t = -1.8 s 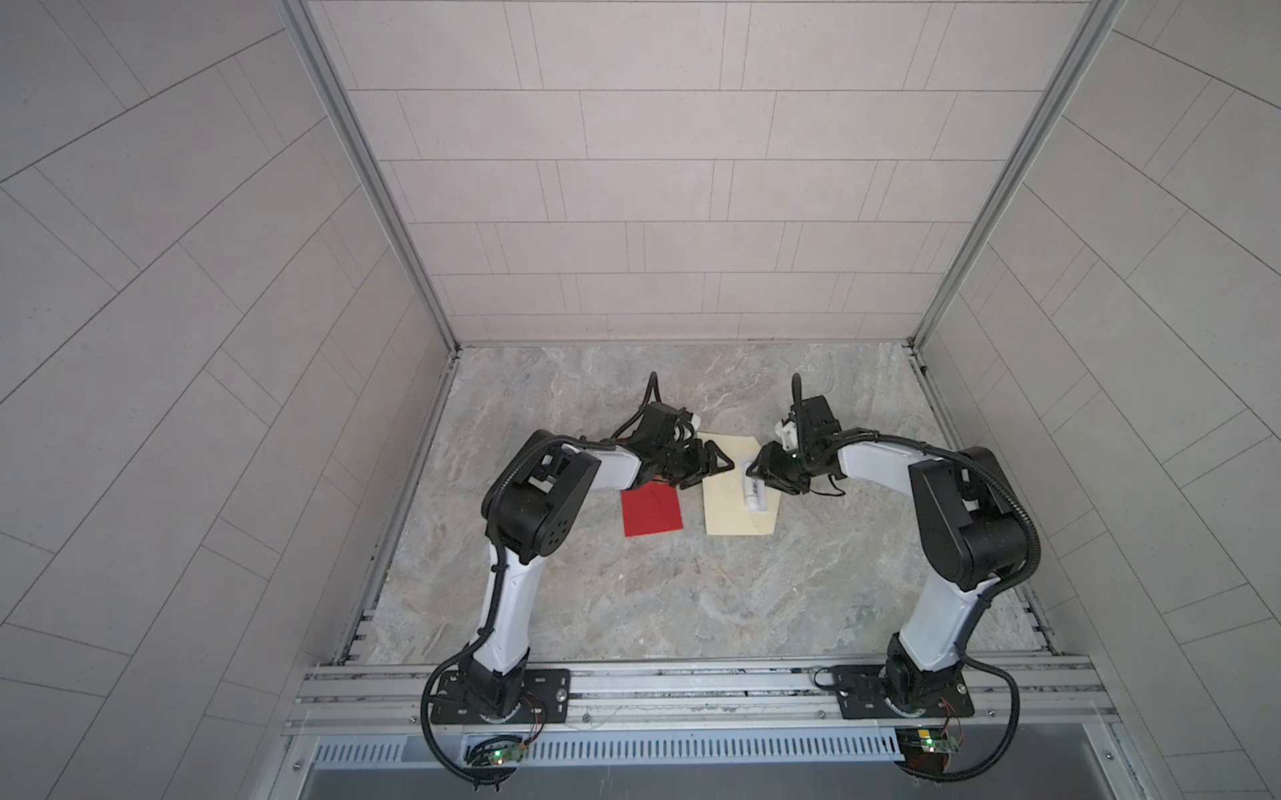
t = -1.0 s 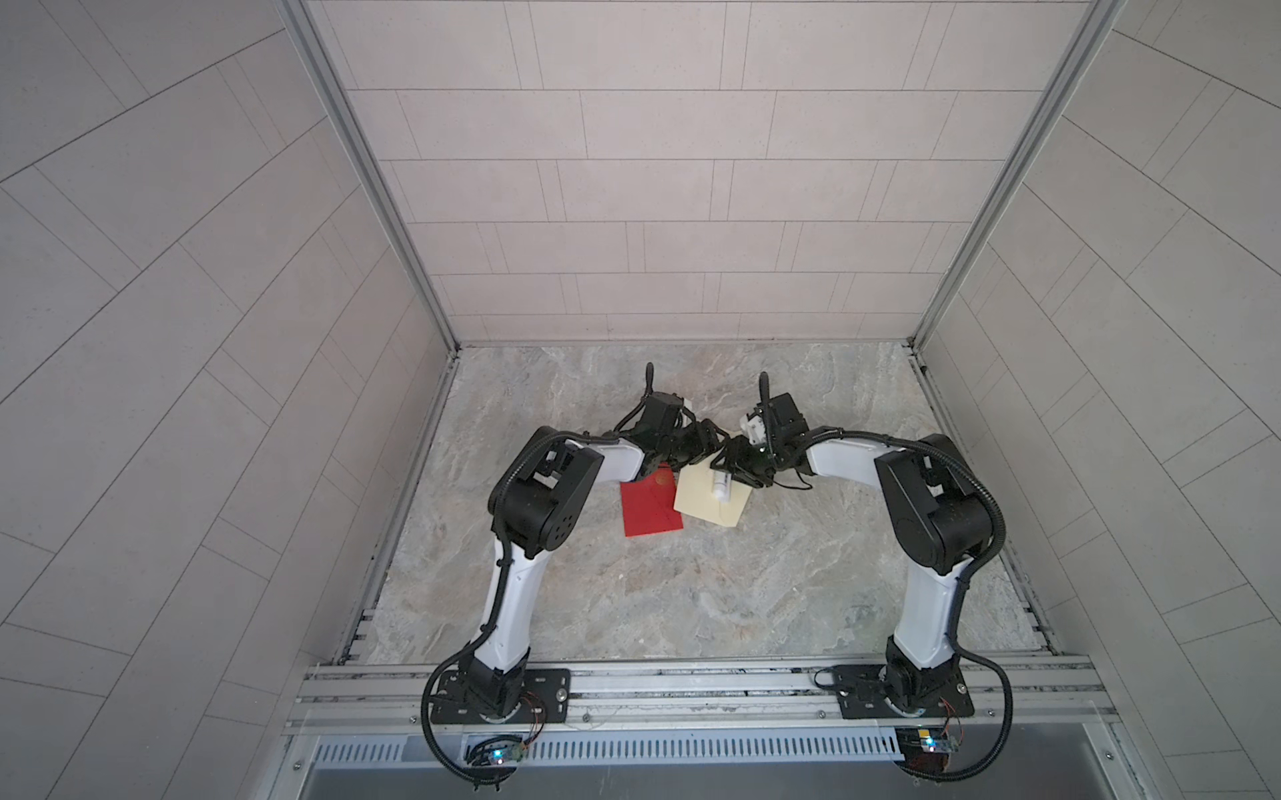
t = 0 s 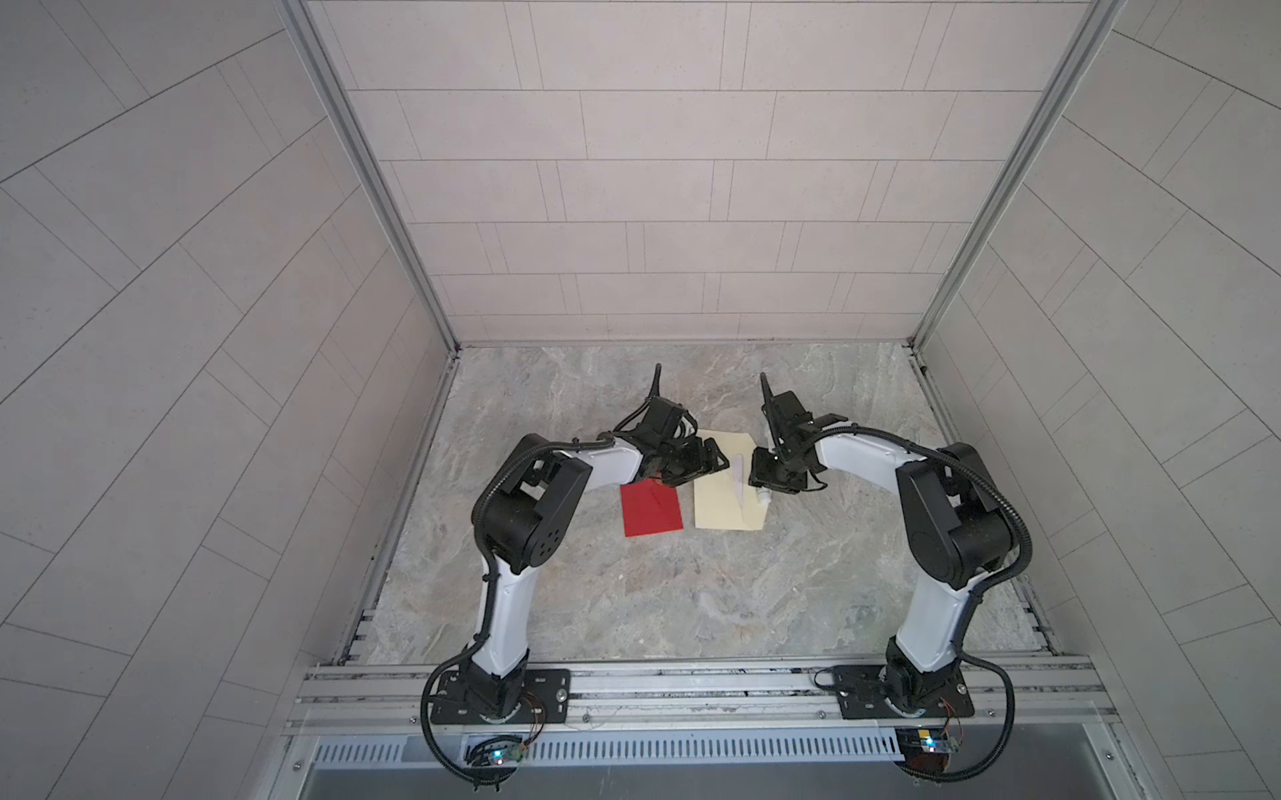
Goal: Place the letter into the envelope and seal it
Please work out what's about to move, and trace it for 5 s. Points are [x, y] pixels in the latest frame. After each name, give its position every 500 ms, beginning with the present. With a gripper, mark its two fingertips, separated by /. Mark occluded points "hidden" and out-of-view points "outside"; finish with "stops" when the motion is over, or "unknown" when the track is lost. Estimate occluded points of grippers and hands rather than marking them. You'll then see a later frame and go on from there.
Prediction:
cream envelope: [733, 480] [745, 476] [761, 470] stops
white glue stick: [761, 482] [779, 482] [803, 486] [736, 496] [708, 503] [706, 504] [701, 506] stops
left gripper: [729, 464]/[713, 440] [721, 474]/[709, 454] [719, 474]/[707, 450] [699, 472]/[685, 448] [693, 467]/[680, 443] [731, 455]/[721, 431] [746, 458]/[734, 434] stops
right gripper: [749, 482]/[769, 486] [769, 480]/[787, 486] [791, 482]/[811, 492] [727, 495]/[746, 500] [710, 493]/[725, 496] [755, 482]/[775, 492] [762, 471]/[783, 483] [756, 461]/[776, 473] stops

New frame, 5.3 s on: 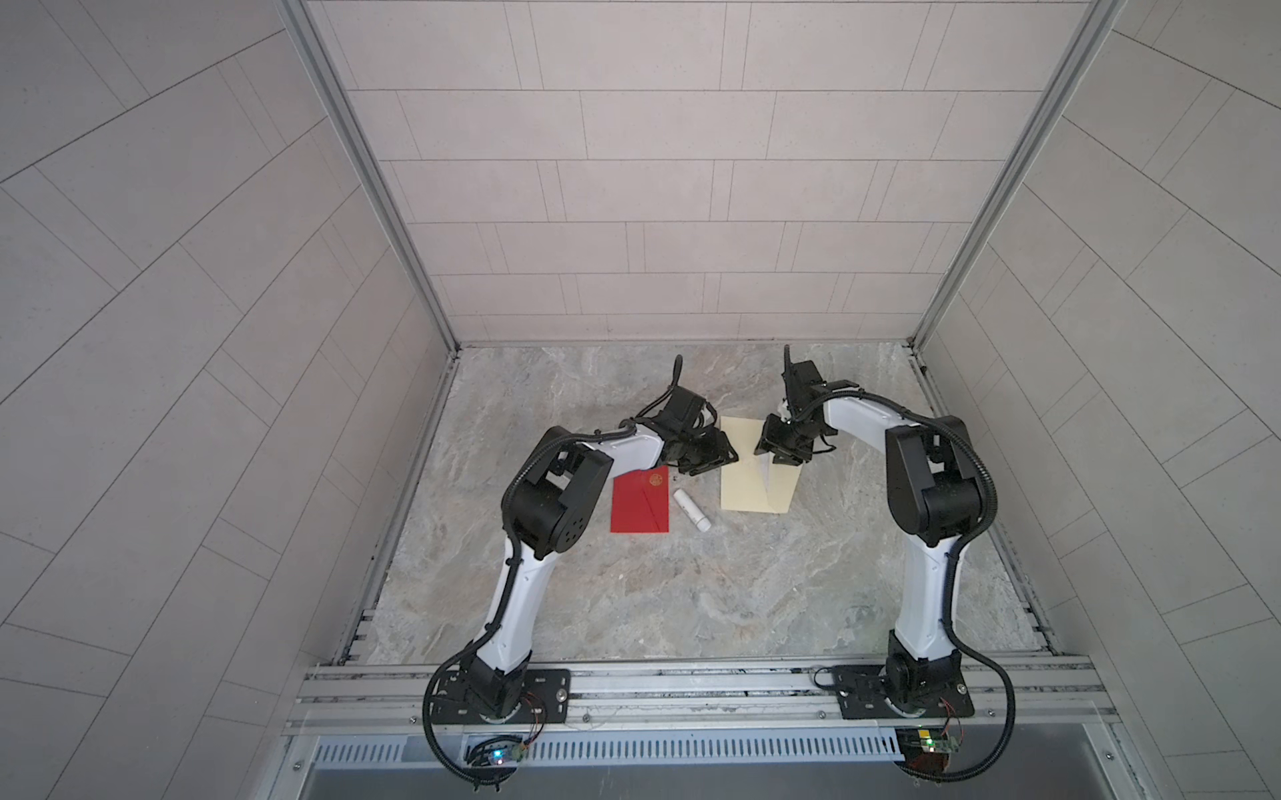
white glue stick: [693, 510] [687, 513] [687, 515] [686, 515] [685, 516] [685, 516] [686, 508] [685, 486] [682, 457] [676, 440] [673, 416]
left gripper: [739, 458]/[725, 436] [744, 458]/[731, 436] [747, 456]/[735, 435] [749, 459]/[737, 438] [715, 454]/[702, 431] [657, 440]/[640, 416] [649, 459]/[633, 434] [675, 450]/[652, 428] [687, 441]/[672, 423] [675, 434]/[685, 420] [663, 412]/[670, 396]
right gripper: [755, 452]/[775, 462] [742, 448]/[764, 461] [732, 438]/[754, 458] [733, 435]/[754, 454] [717, 462]/[735, 477] [685, 506]/[699, 518] [683, 507]/[695, 525] [683, 492]/[694, 498] [687, 461]/[699, 453] [707, 424]/[715, 420] [679, 410]/[689, 420]

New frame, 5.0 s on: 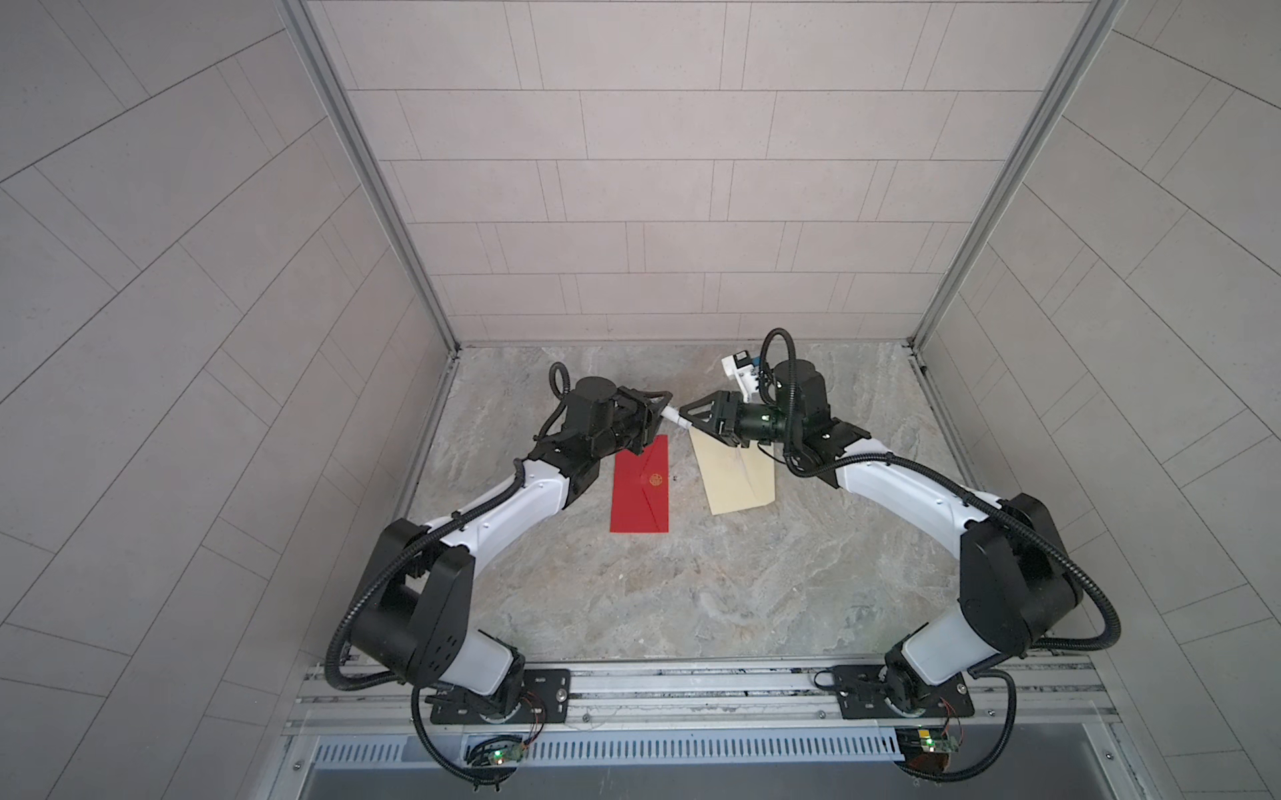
white glue stick: [673, 416] [673, 411] [687, 411] [737, 439] [738, 448] [733, 449] [733, 451] [736, 451] [739, 452] [743, 458] [746, 462]
left gripper: [663, 412]/[670, 396] [663, 410]/[670, 392] [661, 411]/[667, 395] [663, 433]/[669, 423] [688, 457]/[692, 450] [706, 461]/[710, 455] [712, 463]/[716, 457] [714, 469]/[717, 463] [717, 476]/[719, 470] [720, 482]/[722, 476] [723, 486]/[725, 480]
right gripper: [679, 410]/[689, 420] [670, 409]/[680, 417] [682, 410]/[693, 417] [728, 440]/[747, 442] [728, 449]/[748, 450] [724, 450]/[743, 451] [724, 449]/[743, 451] [726, 449]/[746, 451] [729, 448]/[749, 450] [734, 456]/[753, 458] [737, 462]/[756, 464]

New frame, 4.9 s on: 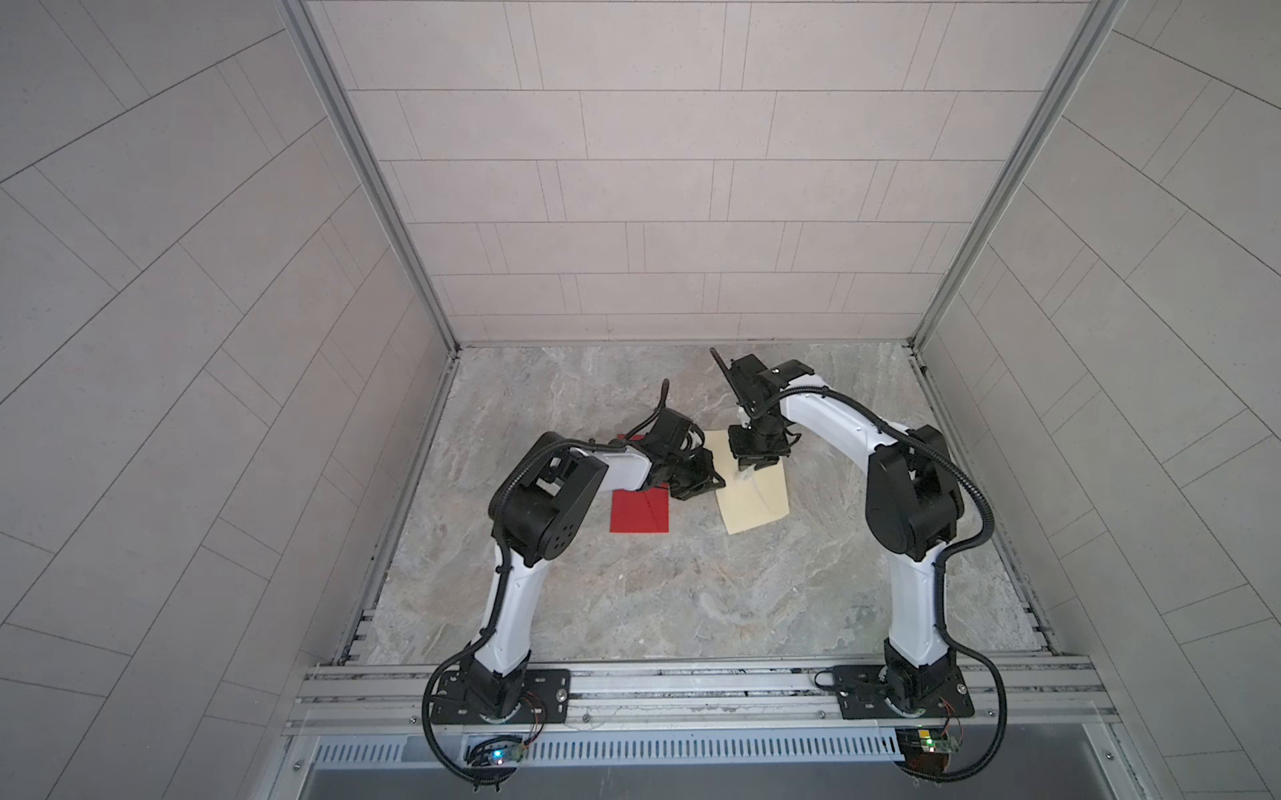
white glue stick: [747, 462] [743, 462] [743, 458] [737, 454] [738, 459] [745, 456] [807, 428] [801, 468] [809, 490] stops
right gripper: [739, 462]/[757, 464] [733, 460]/[753, 462] [733, 456]/[753, 458] [729, 452]/[749, 454] [727, 457]/[749, 457] [735, 458]/[755, 458] [799, 424]/[807, 434] [789, 468]/[801, 476] [793, 494]/[809, 502] [797, 452]/[815, 464] [765, 462]/[775, 470]

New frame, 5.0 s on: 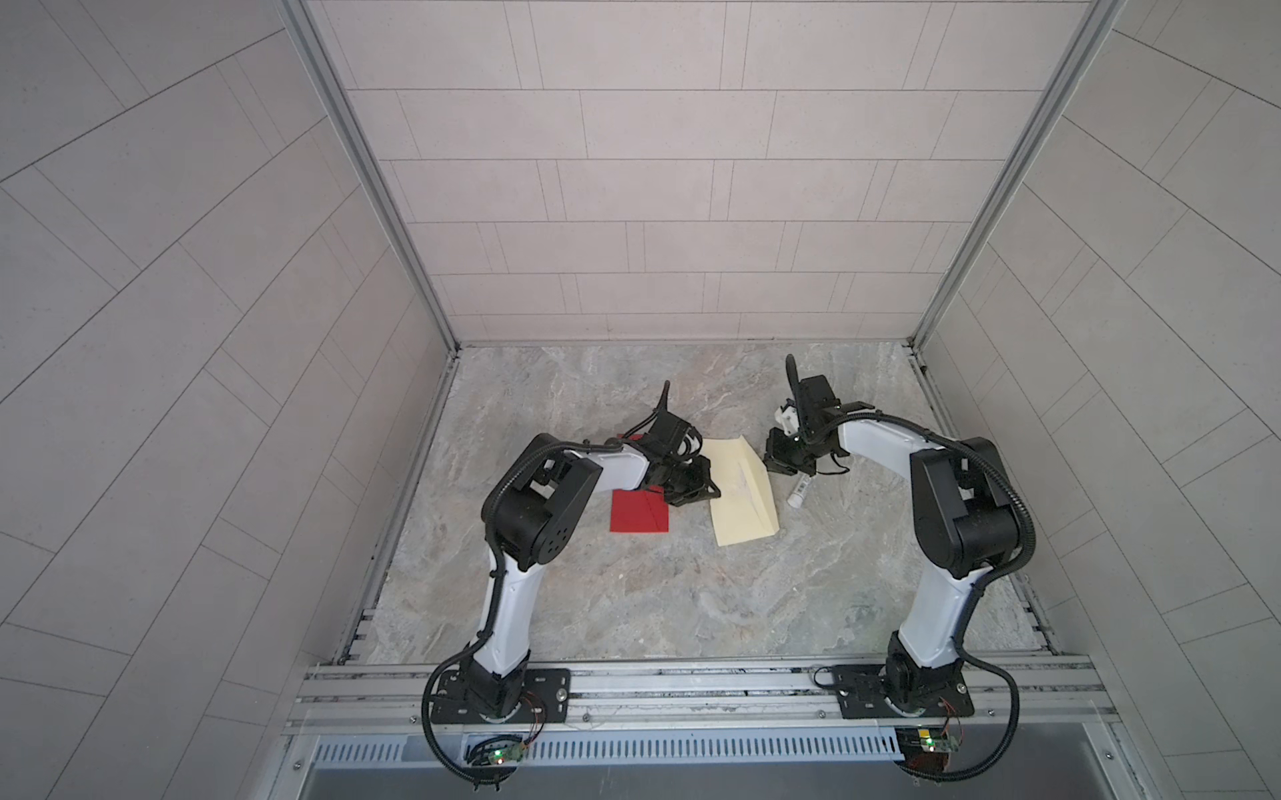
right gripper: [765, 462]/[775, 470] [738, 480]/[750, 484] [727, 486]/[739, 489] [723, 484]/[735, 489] [735, 479]/[747, 485] [729, 484]/[741, 489] [723, 490]/[735, 492] stops

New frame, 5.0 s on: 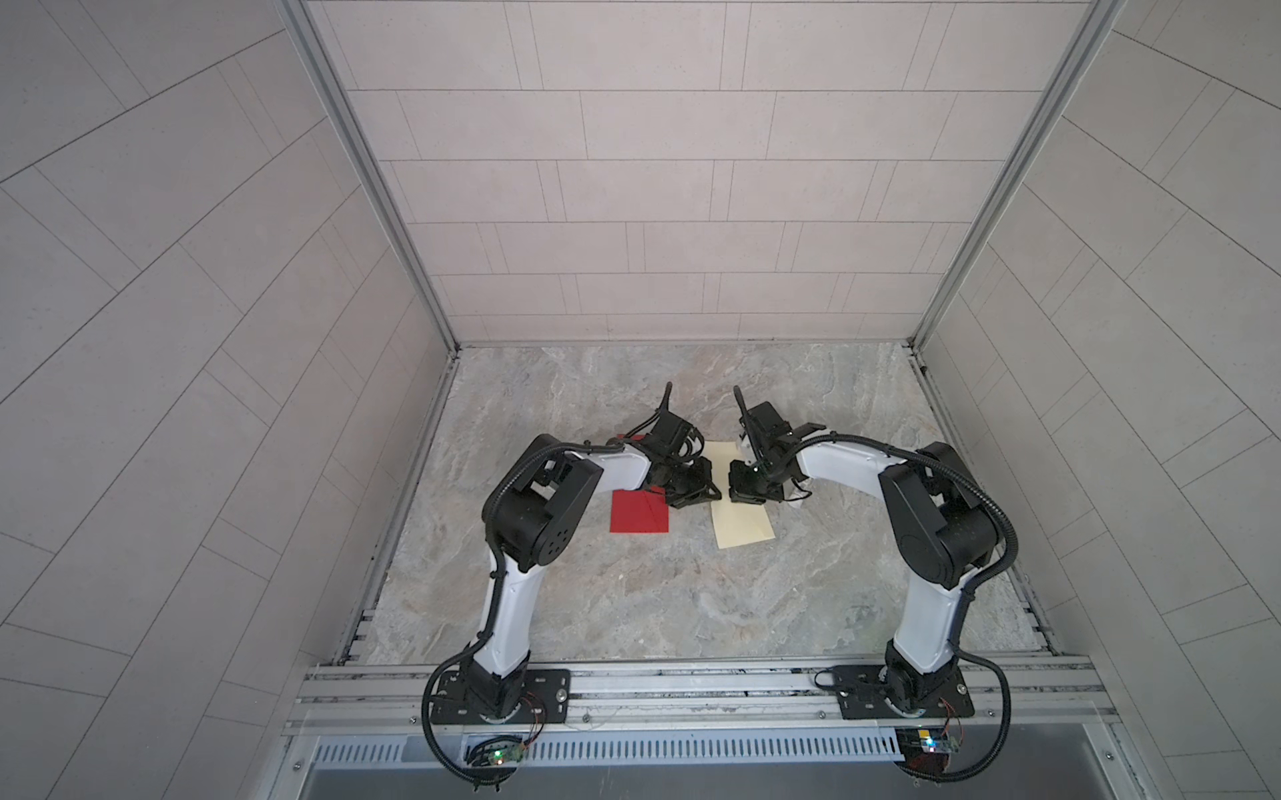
white glue stick: [803, 488] [803, 488] [803, 488] [801, 487] [799, 486] [799, 486] [795, 496] [721, 472] [711, 463] [703, 453] [701, 448]
left gripper: [719, 498]/[721, 492] [673, 490]/[673, 481] [628, 482]/[625, 469] [612, 477]/[608, 458] [622, 474]/[618, 448] [647, 460]/[640, 428] [683, 438]/[665, 410] [723, 446]/[707, 416] [704, 452]/[712, 435] [701, 446]/[713, 436] [699, 440]/[711, 430]
right gripper: [729, 498]/[741, 500] [744, 484]/[756, 489] [759, 470]/[771, 479] [776, 468]/[790, 479] [793, 476]/[811, 488] [789, 482]/[809, 492] [787, 496]/[805, 502] [709, 470]/[725, 476] [701, 462]/[717, 467] stops

